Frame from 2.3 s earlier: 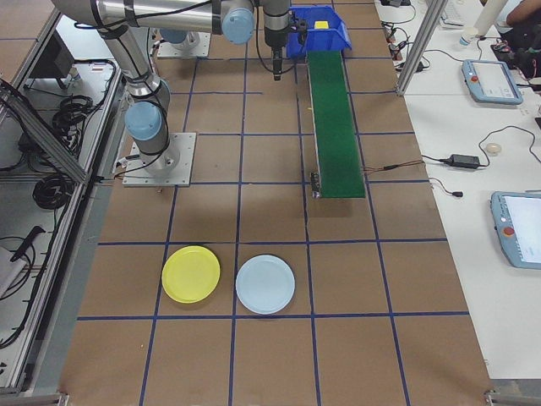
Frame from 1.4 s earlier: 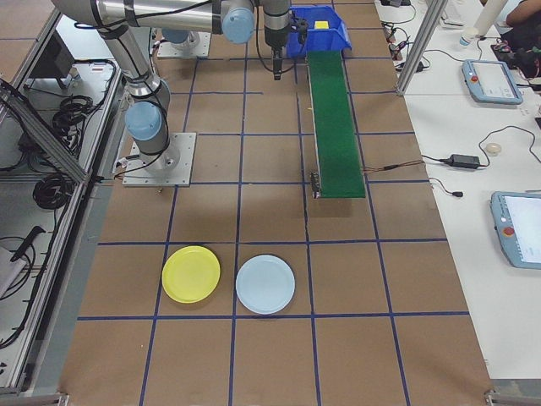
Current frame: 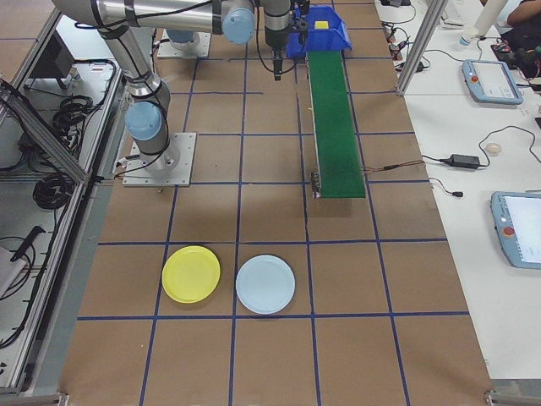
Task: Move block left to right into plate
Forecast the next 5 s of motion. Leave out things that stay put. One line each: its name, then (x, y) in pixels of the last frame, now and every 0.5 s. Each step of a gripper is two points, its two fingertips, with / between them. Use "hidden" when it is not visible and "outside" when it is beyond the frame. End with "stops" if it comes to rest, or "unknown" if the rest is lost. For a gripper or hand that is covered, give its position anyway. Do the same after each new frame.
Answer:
purple cube: hidden hidden hidden hidden hidden (315, 32) (318, 41) (320, 50) (321, 54) (323, 59) (324, 64)
right gripper: (303, 15)/(303, 11) (303, 25)/(303, 20) (302, 35)/(302, 29) (303, 41)/(303, 35) (308, 38)/(308, 32) (313, 34)/(313, 28) (316, 43)/(316, 36) (319, 48)/(319, 41) (323, 41)/(323, 35) (325, 30)/(325, 24) (325, 21)/(325, 16)

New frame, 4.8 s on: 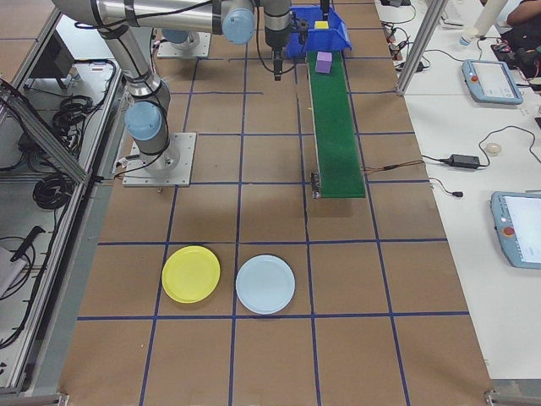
purple cube: (324, 63) (324, 67) (325, 72) (326, 77) (326, 83) (327, 88) (328, 94) (329, 99) (330, 105) (330, 110) (332, 128)
left gripper: (277, 80)/(277, 75) (280, 83)/(280, 78) (283, 86)/(283, 80) (298, 92)/(298, 86) (325, 102)/(325, 94) (332, 106)/(331, 98) (335, 109)/(335, 101) (335, 112)/(335, 103) (333, 114)/(333, 105) (332, 117)/(331, 107) (334, 134)/(334, 124)
right gripper: (325, 20)/(325, 15) (324, 23)/(324, 18) (323, 26)/(323, 21) (323, 28)/(323, 23) (322, 29)/(322, 24) (322, 28)/(322, 22) (321, 27)/(321, 21) (321, 28)/(321, 23) (322, 32)/(322, 26) (322, 35)/(322, 29) outside

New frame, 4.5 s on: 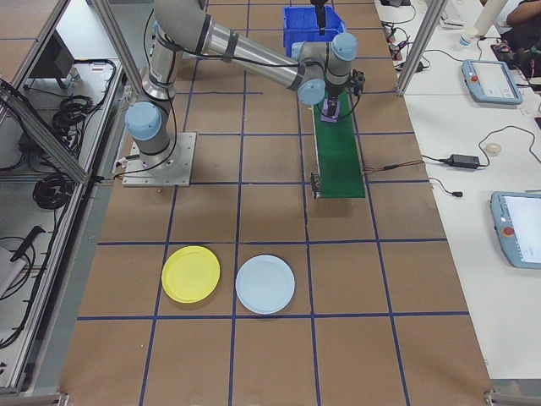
purple cube: (330, 111) (332, 129) (322, 163) (292, 226) (268, 268) (259, 279) stops
yellow cube: hidden hidden hidden hidden (327, 76) (328, 81) (329, 87) (330, 92) (330, 96) hidden hidden
left gripper: (331, 117)/(331, 107) (334, 135)/(334, 126) (327, 169)/(326, 160) (299, 233)/(296, 222) (278, 276)/(274, 265) (274, 287)/(270, 276) (293, 273)/(289, 262) (326, 223)/(323, 214) (351, 180)/(348, 172) (353, 157)/(351, 149) (349, 149)/(348, 142)

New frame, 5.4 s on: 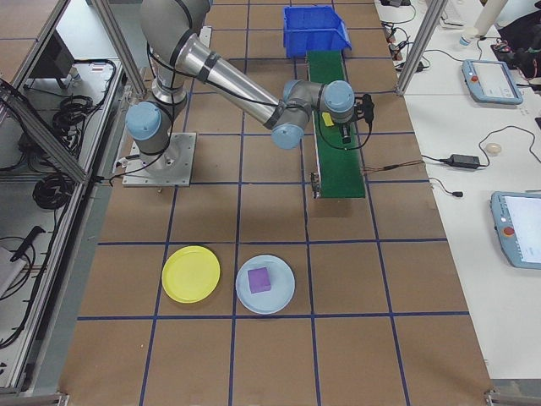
yellow cube: (331, 116) (333, 122) (334, 127) (336, 134) (338, 140) (328, 157) (292, 196) (257, 235) (232, 251) (209, 262) (195, 269)
left gripper: (347, 144)/(346, 136) (346, 144)/(345, 136) (345, 144)/(344, 136) (343, 148)/(342, 139) (340, 152)/(340, 142) (327, 168)/(326, 156) (289, 207)/(288, 196) (252, 247)/(251, 235) (224, 266)/(225, 254) (199, 281)/(200, 269) (199, 282)/(200, 270)

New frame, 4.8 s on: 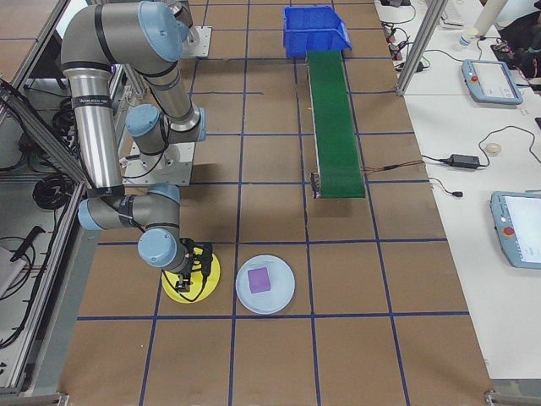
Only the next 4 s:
left gripper: (183, 291)/(185, 278) (227, 266)/(226, 255) (260, 216)/(259, 207) (286, 151)/(286, 143) (293, 118)/(293, 111) (292, 98)/(292, 91) (292, 82)/(292, 76) stops

